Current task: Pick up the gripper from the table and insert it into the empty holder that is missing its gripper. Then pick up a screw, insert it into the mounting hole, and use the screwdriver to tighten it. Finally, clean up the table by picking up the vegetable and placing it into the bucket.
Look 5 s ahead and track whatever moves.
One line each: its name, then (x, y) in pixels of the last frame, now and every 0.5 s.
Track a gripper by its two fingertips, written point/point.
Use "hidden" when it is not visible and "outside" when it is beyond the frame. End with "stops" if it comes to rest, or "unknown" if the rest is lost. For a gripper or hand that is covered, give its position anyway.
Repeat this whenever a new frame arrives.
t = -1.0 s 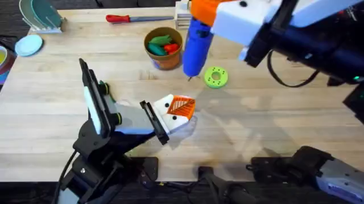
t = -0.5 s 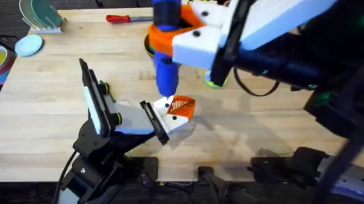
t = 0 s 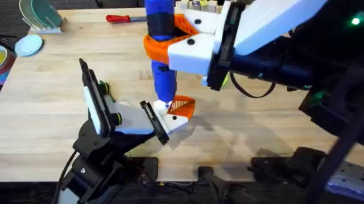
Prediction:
blue electric screwdriver: (162, 45) (158, 46) (165, 25) (221, 11) hidden hidden hidden hidden (249, 61) stops
left gripper: (195, 99)/(195, 101) (195, 99)/(195, 101) (195, 99)/(195, 101) (195, 99)/(195, 101) (194, 99)/(195, 101) (194, 99)/(194, 100) (194, 98)/(194, 100) (192, 96)/(196, 102) (183, 86)/(204, 112) (162, 81)/(188, 94) (149, 75)/(153, 86)
right gripper: (144, 40)/(150, 33) (140, 41)/(147, 35) (147, 11)/(154, 5) (205, 8)/(210, 3) (242, 50)/(242, 35) (241, 56)/(241, 39) (240, 62)/(240, 42) (238, 66)/(241, 43) (233, 63)/(250, 32) (234, 55)/(260, 20) (234, 56)/(262, 21)

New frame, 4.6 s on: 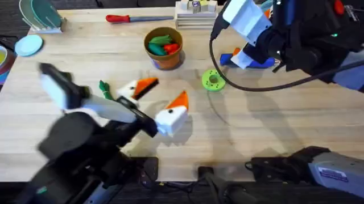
green toy vegetable bundle: (107, 93) (107, 93) (107, 93) (107, 93) (107, 93) (109, 93) (118, 60) (155, 34) (170, 37) (169, 40) (169, 40)
left gripper: (158, 80)/(185, 91) (147, 73)/(145, 84) (135, 67)/(105, 78) (118, 79)/(89, 94) (119, 88)/(96, 102) (117, 93)/(106, 99) (125, 59)/(116, 63) (161, 31)/(152, 35) (182, 26)/(165, 40) (182, 28)/(155, 42) (175, 34)/(143, 38)
right gripper: (234, 53)/(262, 18) (234, 57)/(262, 22) (235, 61)/(261, 25) (235, 61)/(262, 27) (237, 61)/(262, 27) (237, 61)/(262, 27) (237, 61)/(262, 27) (237, 61)/(262, 27) (237, 61)/(262, 27) (242, 46)/(270, 18) (252, 22)/(282, 3)

